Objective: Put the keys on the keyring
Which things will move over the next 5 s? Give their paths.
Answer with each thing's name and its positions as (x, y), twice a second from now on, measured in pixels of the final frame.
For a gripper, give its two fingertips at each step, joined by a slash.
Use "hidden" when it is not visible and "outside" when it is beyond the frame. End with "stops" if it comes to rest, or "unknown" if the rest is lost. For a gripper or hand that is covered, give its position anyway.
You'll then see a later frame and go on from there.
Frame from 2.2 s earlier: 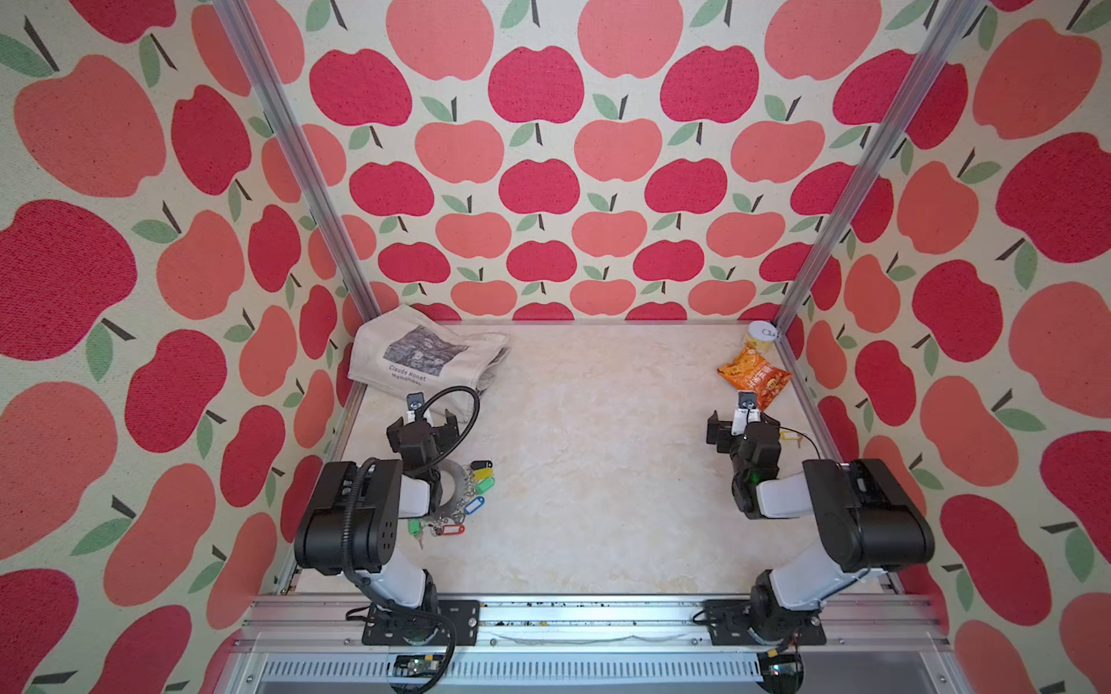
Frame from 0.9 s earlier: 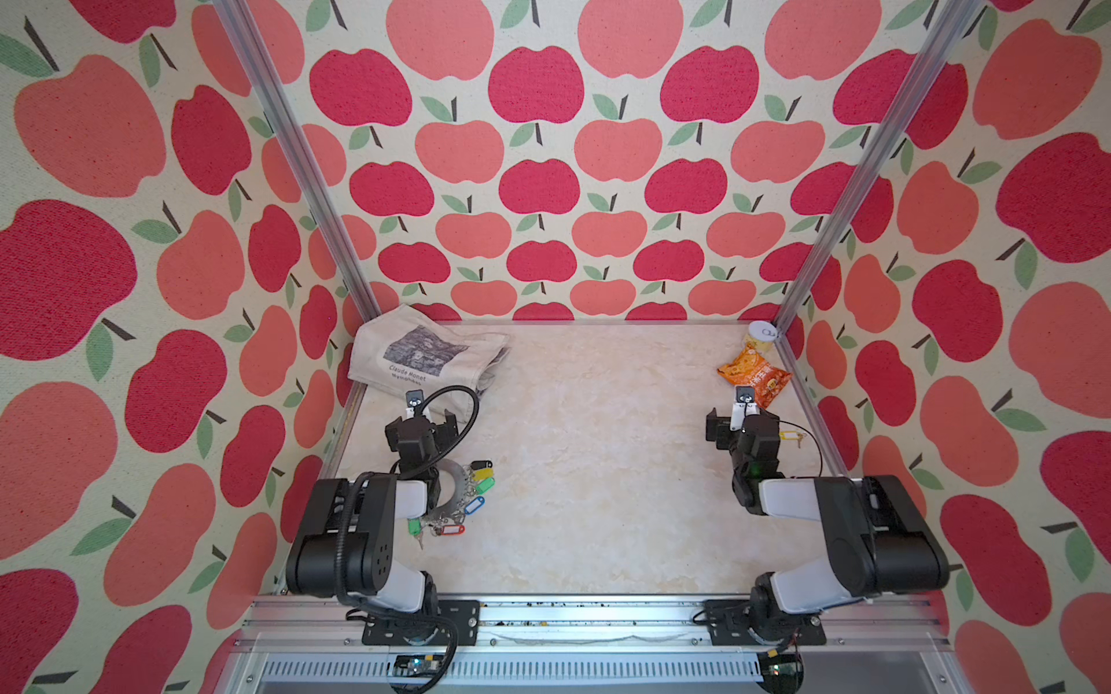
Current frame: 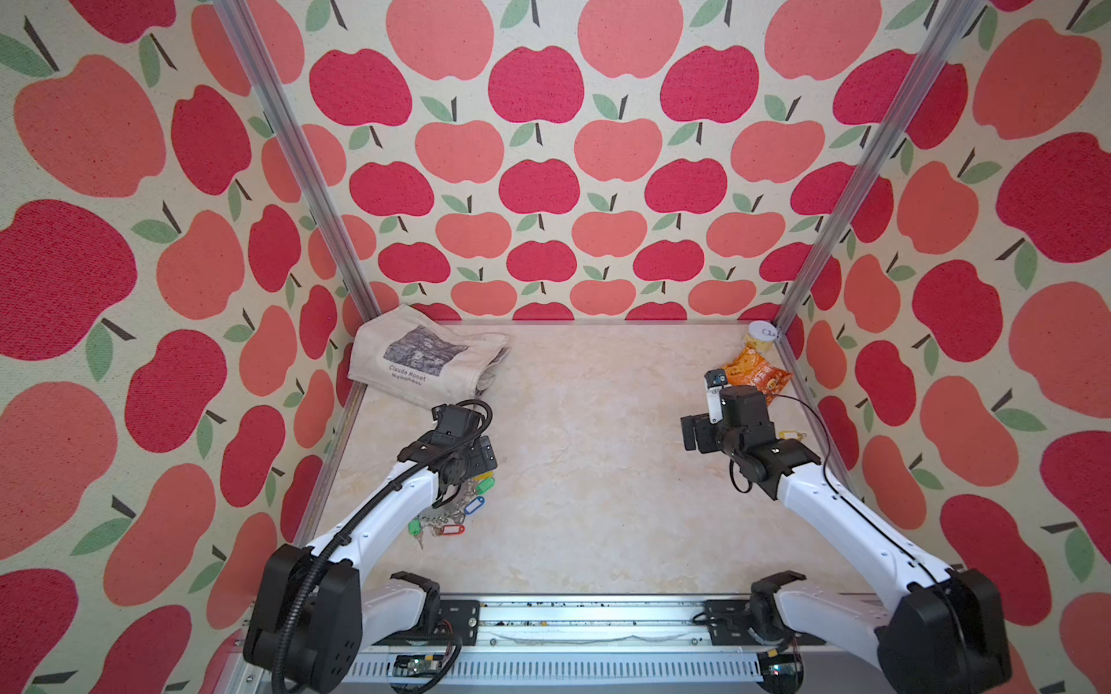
large metal keyring with tagged keys: (444, 488) (444, 488) (469, 472) (529, 438) (549, 429) (549, 429) (549, 429) (549, 429) (544, 433) (548, 435) (556, 440)
left gripper: (446, 467)/(488, 458) (452, 474)/(492, 465) (484, 460)/(523, 450) (534, 427)/(573, 420) (543, 428)/(581, 427) (539, 443)/(576, 449) (543, 446)/(576, 452) (546, 445)/(578, 453) (548, 444)/(577, 452) (553, 439)/(572, 445) (567, 429)/(576, 433)
right gripper: (686, 430)/(733, 427) (689, 431)/(737, 427) (689, 429)/(737, 425) (687, 428)/(735, 424) (682, 427)/(728, 425) (673, 429)/(712, 429) (676, 429)/(715, 429) (677, 429)/(715, 429) (677, 429)/(715, 429) (673, 425)/(709, 428) (648, 414)/(680, 400)

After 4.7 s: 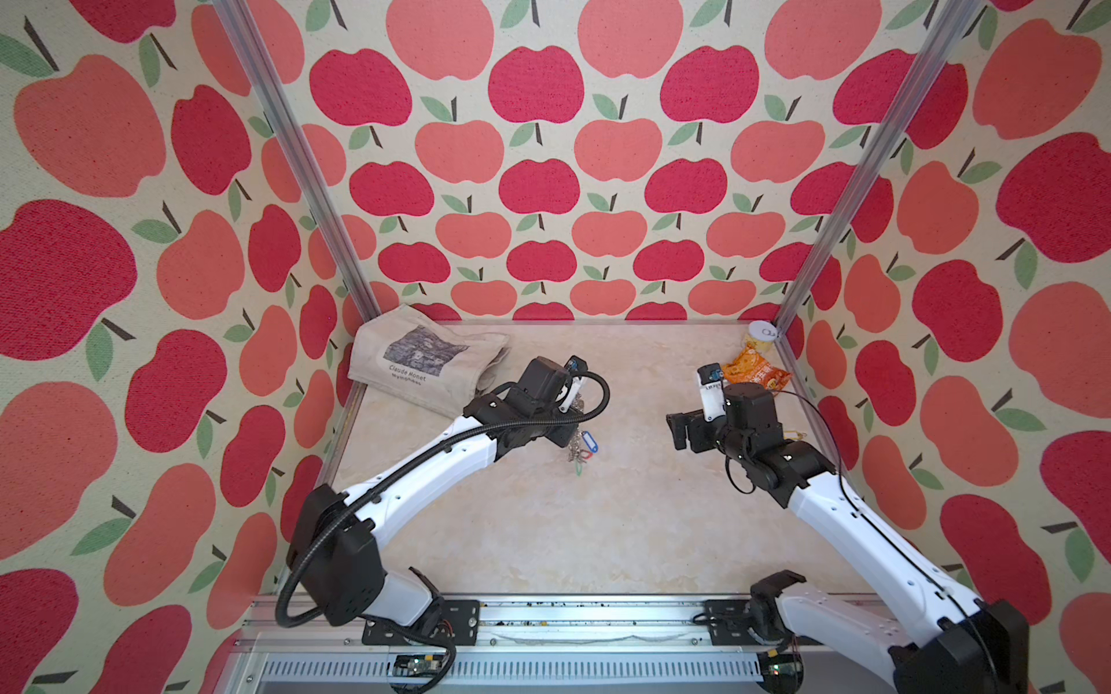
large metal keyring with tagged keys: (557, 432) (555, 446) (541, 518) (540, 522) (540, 522) (540, 522) (541, 522) (544, 520) (549, 512) (552, 510) (559, 500)
left gripper: (557, 434)/(568, 437) (573, 425)/(581, 430) (571, 433)/(581, 438) (542, 492)/(565, 499) (537, 482)/(563, 485) (538, 484)/(562, 486) (541, 486)/(558, 488) (544, 485)/(555, 486) (549, 481)/(555, 482) (554, 482)/(561, 484) (560, 475)/(566, 478)
right gripper: (668, 422)/(701, 427) (634, 409)/(667, 382) (616, 439)/(641, 408) (618, 455)/(649, 447) (624, 453)/(656, 449) (632, 451)/(663, 448) (632, 451)/(663, 448) (633, 450)/(663, 448) (632, 453)/(661, 448) (613, 456)/(639, 449) (604, 471)/(622, 442)

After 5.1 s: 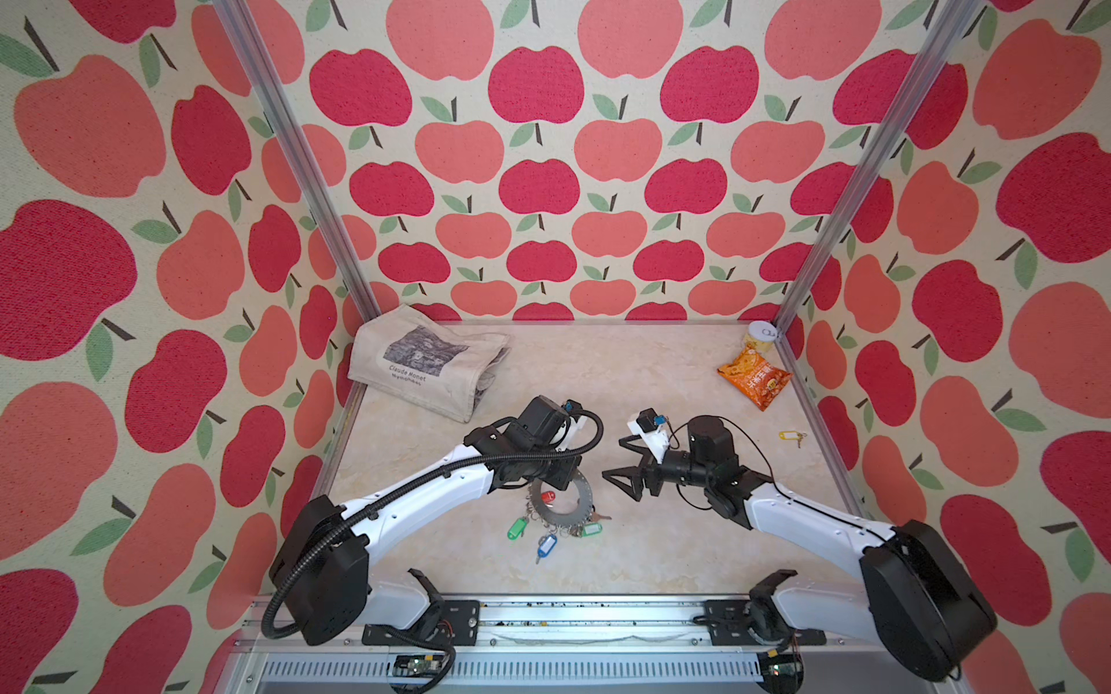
large metal keyring with tagged keys: (561, 498) (578, 484) (585, 489) (588, 491) (588, 488) (592, 485) (600, 475) (606, 475) (602, 472) (601, 446) (613, 451)
left gripper: (561, 474)/(568, 477) (569, 465)/(575, 470) (571, 468)/(576, 474) (574, 466)/(579, 471) (575, 465)/(580, 470) (576, 454)/(585, 465) (581, 436)/(596, 455) (589, 428)/(603, 451) (594, 423)/(606, 444) (594, 416)/(608, 441) (601, 413)/(609, 434)
right gripper: (602, 474)/(618, 441) (608, 468)/(609, 444) (602, 468)/(601, 446) (599, 475)/(599, 453) (595, 475)/(597, 464) (598, 466)/(598, 460) (604, 455)/(604, 450) (609, 452)/(609, 447) (611, 445)/(611, 440) (618, 429)/(618, 423) (620, 425)/(620, 420)

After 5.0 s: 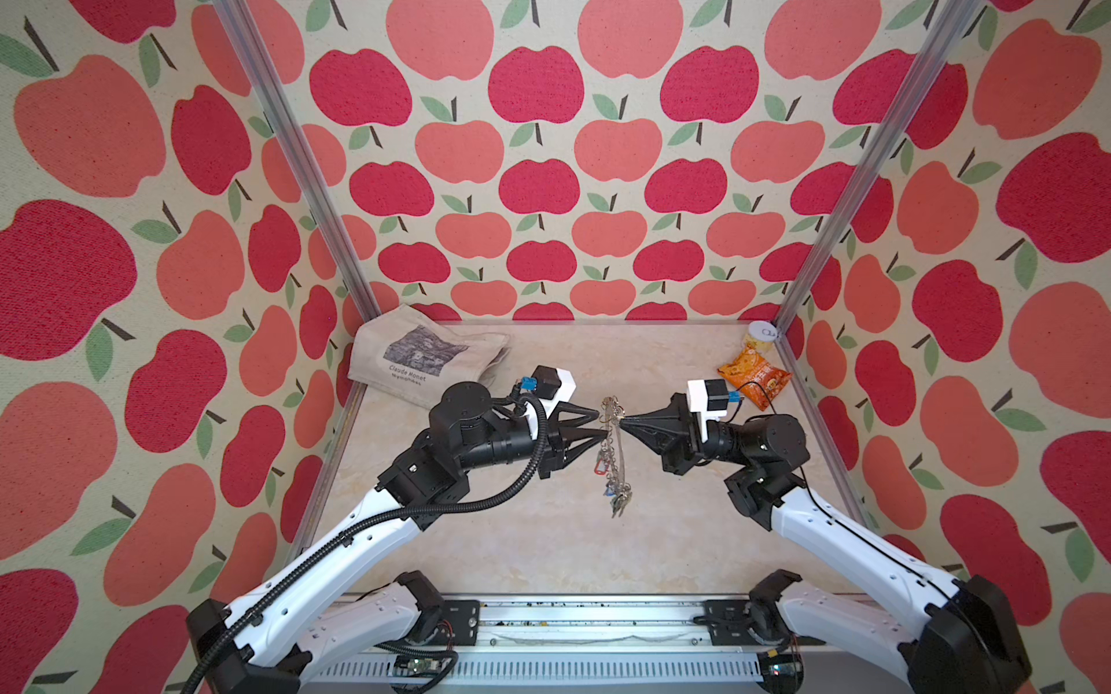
large metal keyring with tagged keys: (613, 451) (613, 456) (609, 451) (610, 457) (605, 459) (603, 469) (605, 470) (603, 475) (604, 470) (599, 467) (603, 454)
left gripper: (601, 413)/(609, 434) (608, 411)/(614, 430) (620, 415)/(623, 427) (620, 422)/(620, 427) (616, 429)/(616, 434) (610, 439)/(612, 445) (610, 442)/(612, 447) (610, 443)/(612, 449) (607, 442)/(609, 448) (600, 434)/(604, 445) (604, 425)/(611, 445)
right gripper: (620, 425)/(620, 420) (618, 425)/(618, 420) (618, 427)/(618, 422) (621, 433)/(621, 416) (622, 446)/(623, 414) (620, 454)/(622, 428) (616, 456)/(617, 437) (612, 455)/(612, 445) (610, 451)/(610, 446) (616, 439)/(616, 434) (620, 427)/(620, 422)

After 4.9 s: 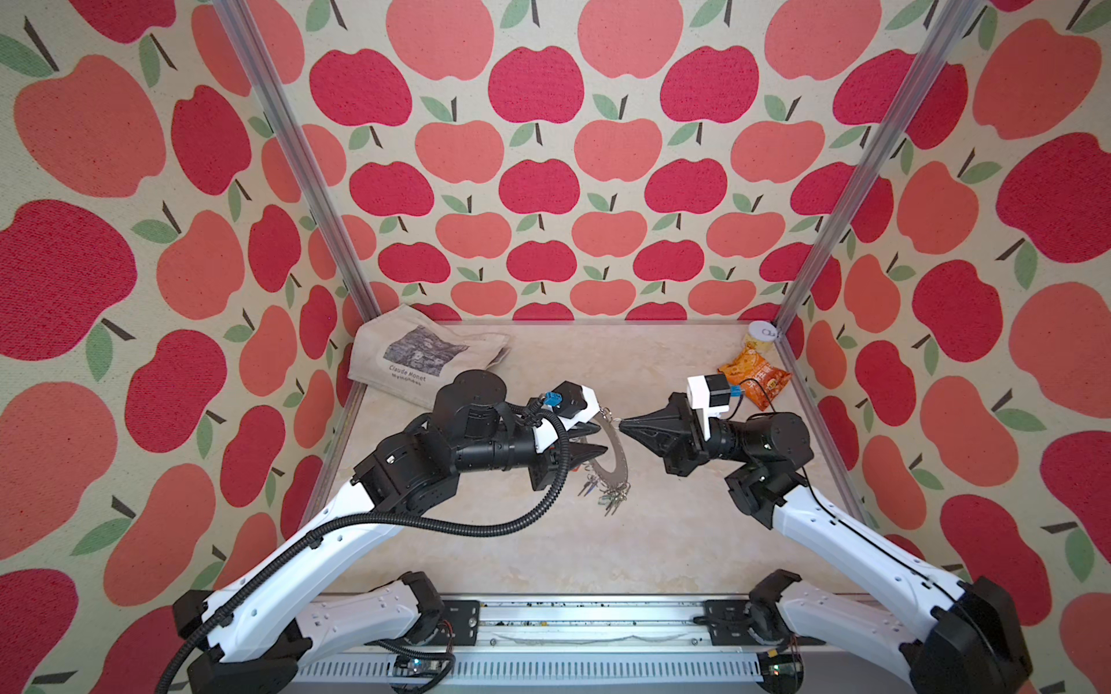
large metal keyring with tagged keys: (601, 455) (610, 450) (607, 464) (612, 462) (615, 463) (592, 477) (597, 476) (599, 478) (600, 483) (599, 467) (606, 465)
right gripper: (620, 427)/(620, 422) (621, 430)/(621, 425) (621, 432)/(621, 425) (620, 437)/(619, 426) (620, 449)/(617, 424) (619, 461)/(621, 428) (615, 458)/(616, 438) (611, 456)/(612, 445) (608, 455)/(608, 449) (613, 445)/(613, 440) (616, 437)/(616, 432)

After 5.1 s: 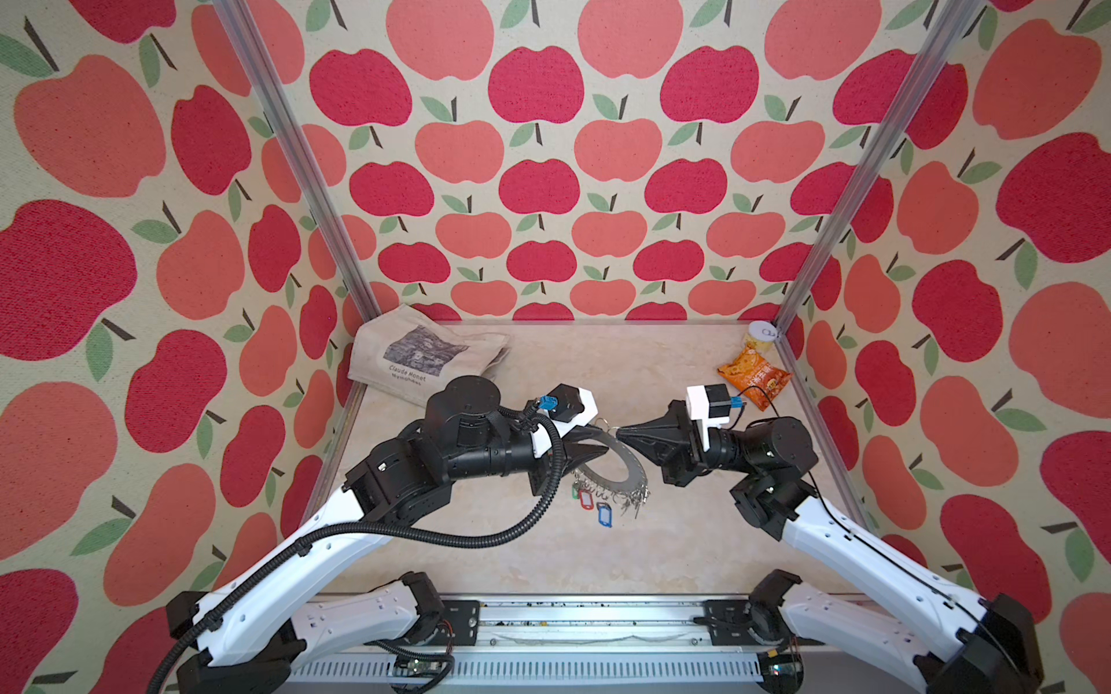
large metal keyring with tagged keys: (608, 465) (607, 466) (606, 466) (607, 465) (604, 470) (613, 469) (612, 467) (601, 468) (599, 477) (590, 481) (588, 477)
right gripper: (616, 435)/(616, 430) (617, 436)/(617, 431) (618, 437)/(618, 432) (614, 438)/(614, 433) (610, 440)/(610, 435) (612, 439)/(612, 434) (614, 443)/(613, 431) (613, 457)/(612, 426) stops

